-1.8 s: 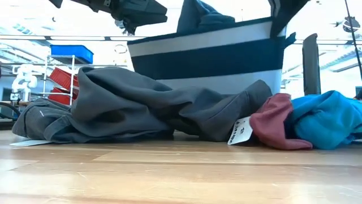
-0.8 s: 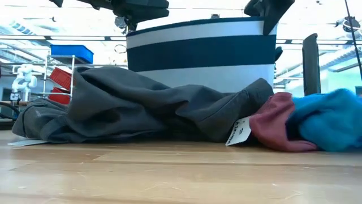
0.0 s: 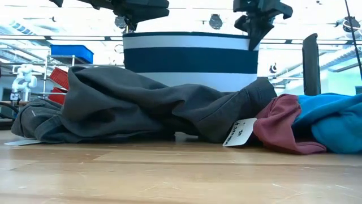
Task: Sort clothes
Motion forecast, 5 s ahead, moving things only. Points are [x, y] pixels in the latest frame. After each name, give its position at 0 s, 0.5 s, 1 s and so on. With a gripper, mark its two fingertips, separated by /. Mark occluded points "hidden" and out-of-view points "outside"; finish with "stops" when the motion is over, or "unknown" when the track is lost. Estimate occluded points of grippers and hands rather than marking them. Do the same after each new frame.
robot's right gripper: [249, 50]/[249, 50] [246, 49]/[245, 50] [246, 39]/[241, 39] outside [271, 52]/[274, 56] [276, 97]/[279, 97] [278, 124]/[282, 123] [277, 122]/[277, 122] [245, 28]/[245, 28] outside outside

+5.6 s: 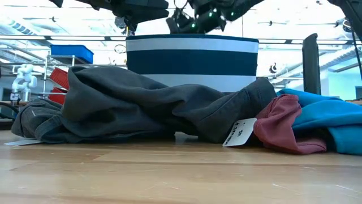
turquoise garment: [324, 120] [324, 120] [324, 120] [324, 120] [324, 120] [325, 122] [323, 112] [289, 62] [245, 17] [221, 6] [213, 17]
robot's right gripper: [160, 47]/[160, 47] [159, 54]/[163, 57] [181, 21]/[184, 27] outside/[225, 11] [269, 66]/[269, 70] [289, 104]/[289, 106] [297, 97]/[297, 97] [267, 4]/[267, 5] outside outside outside

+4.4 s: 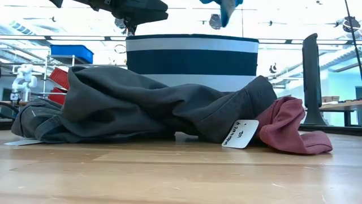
maroon underwear: [290, 126] [290, 126] [290, 126] [290, 126] [290, 126] [290, 126] [290, 126] [290, 126] [290, 126] [246, 64] [188, 21]
turquoise garment: [223, 3] [213, 17] hidden hidden hidden hidden hidden hidden hidden hidden hidden
robot's right gripper: outside outside [215, 36]/[215, 36] [211, 42]/[214, 44] [212, 11]/[214, 19] [230, 24]/[230, 32] [237, 95]/[241, 97] [240, 114]/[246, 115] [234, 113]/[234, 114] [202, 23]/[202, 23] outside

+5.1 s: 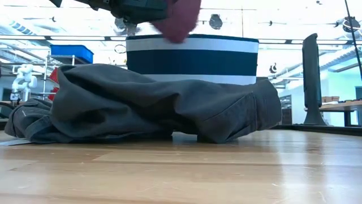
dark gray shorts: [143, 105] [143, 105] [143, 105] [143, 105] [143, 105] [143, 105] [143, 105] [143, 105] [143, 105] [158, 112] [176, 93]
maroon underwear: [176, 14] [208, 12] [180, 28] hidden hidden hidden hidden hidden hidden hidden hidden
robot's left gripper: [169, 8]/[168, 0] [169, 8]/[168, 1] [168, 13]/[167, 5] [167, 16]/[166, 8] [168, 15]/[166, 8] [167, 16]/[166, 9] [167, 17]/[166, 10] [154, 35]/[150, 28] [128, 68]/[123, 61] [137, 125]/[134, 123] [171, 52]/[171, 52]
robot's right gripper: outside outside [181, 1]/[181, 1] [172, 42]/[172, 42] [172, 45]/[174, 46] [182, 35]/[186, 37] outside/[197, 4] [226, 26]/[223, 38] [239, 70]/[235, 77] [235, 69]/[232, 75] [238, 66]/[235, 73]

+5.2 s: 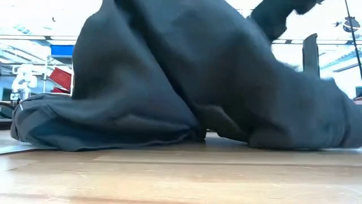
dark gray shorts: [182, 82] [162, 53] [152, 43] [158, 63] [163, 82] [167, 94] [167, 93] [167, 93] [170, 88] [183, 74] [193, 68]
robot's left gripper: outside outside outside outside [173, 14]/[173, 14] [178, 22]/[178, 22] [181, 17]/[181, 16] [182, 16]/[182, 15] outside outside outside
robot's right gripper: [249, 21]/[242, 33] outside outside outside outside outside [205, 30]/[208, 45] [173, 72]/[181, 79] [186, 39]/[186, 40] outside outside

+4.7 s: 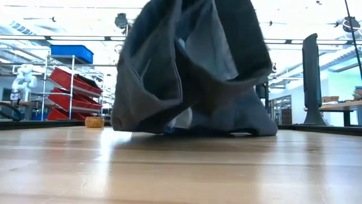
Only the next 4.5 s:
dark gray shorts: [192, 68] [193, 68] [188, 79] [170, 88] [167, 88] [167, 88] [181, 92] [173, 85] [206, 23] [195, 65]
robot's left gripper: outside outside [124, 46]/[115, 37] [149, 91]/[146, 86] [148, 95]/[145, 91] [146, 96]/[143, 92] [156, 124]/[154, 120] [203, 67]/[204, 57] outside outside
robot's right gripper: outside outside [197, 12]/[197, 12] [182, 37]/[183, 40] outside/[236, 8] [257, 80]/[255, 85] [238, 136]/[238, 138] [184, 76]/[184, 85] outside outside

